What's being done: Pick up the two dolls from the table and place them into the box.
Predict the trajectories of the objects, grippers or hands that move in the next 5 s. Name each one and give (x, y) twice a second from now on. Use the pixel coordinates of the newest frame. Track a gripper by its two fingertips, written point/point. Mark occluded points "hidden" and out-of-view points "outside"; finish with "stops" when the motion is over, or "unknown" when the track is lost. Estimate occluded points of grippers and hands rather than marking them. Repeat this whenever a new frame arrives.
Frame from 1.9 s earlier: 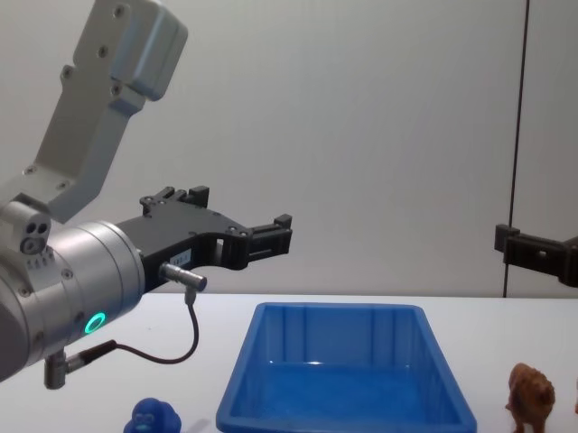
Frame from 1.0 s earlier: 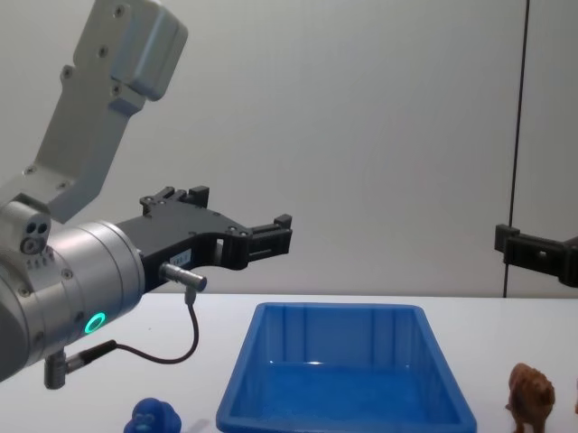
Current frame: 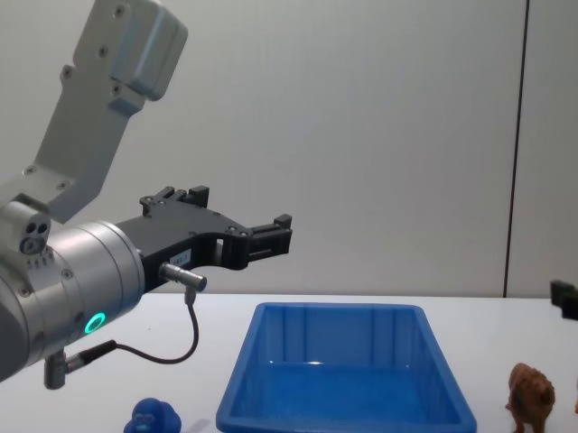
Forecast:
pink toy pig: (576, 397) (576, 397) (576, 397) (576, 397) (576, 397) (576, 397) (576, 347) (571, 260) (489, 255) (417, 279) (397, 359)
right gripper: (558, 293)/(576, 271) outside outside outside outside outside outside (566, 281)/(576, 269) (483, 274)/(508, 262) (407, 290)/(445, 275) (377, 324)/(432, 299)

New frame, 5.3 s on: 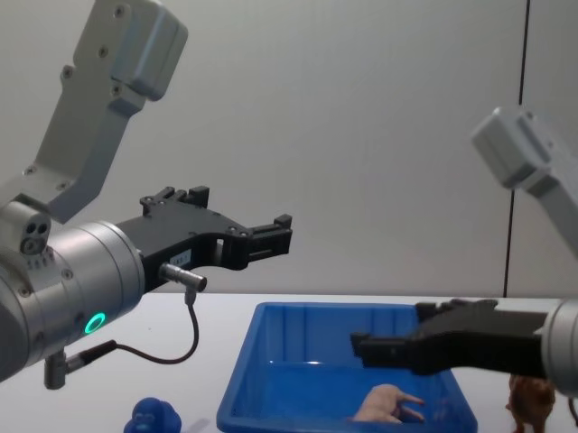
pink toy pig: (386, 407) (386, 407) (386, 407) (386, 407) (386, 407) (386, 407) (386, 407) (386, 407) (386, 404) (386, 398) (384, 394)
brown toy lion: (531, 398) (531, 398) (531, 398) (531, 398) (531, 398) (537, 390) (540, 336) (503, 272) (429, 299) (371, 399) (367, 402)
right gripper: (359, 345)/(424, 313) (409, 351)/(476, 321) (459, 358)/(528, 328) (501, 370)/(569, 341) (508, 402)/(570, 375) (521, 405)/(557, 387) (521, 349)/(557, 333) (484, 285)/(519, 271) (412, 286)/(452, 268) (366, 326)/(421, 301) (411, 310)/(476, 285)

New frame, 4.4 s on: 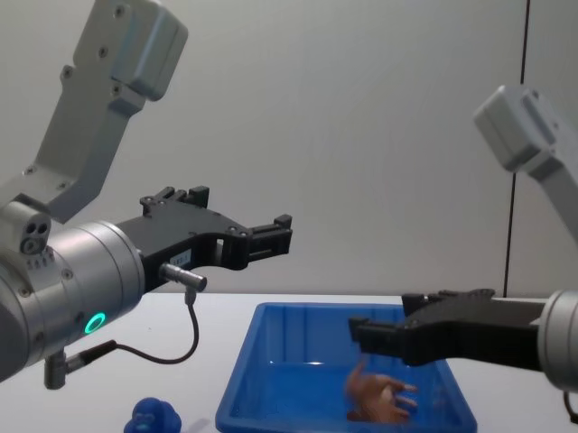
blue toy gorilla: (153, 420) (153, 420) (153, 420) (153, 420) (153, 420) (153, 420) (153, 420) (154, 419) (155, 418) (164, 387) (193, 313)
left gripper: (201, 196)/(284, 226) (201, 196)/(284, 226) (201, 196)/(284, 226) (171, 233)/(254, 268) (141, 270)/(223, 310) (115, 323)/(195, 365) (105, 371)/(179, 416) (118, 387)/(180, 425) (132, 400)/(180, 430) (146, 378)/(186, 402) (172, 306)/(214, 329)
right gripper: (357, 329)/(410, 304) (402, 313)/(465, 288) (447, 297)/(520, 272) (466, 299)/(539, 274) (485, 301)/(558, 276) (490, 301)/(562, 277) stops

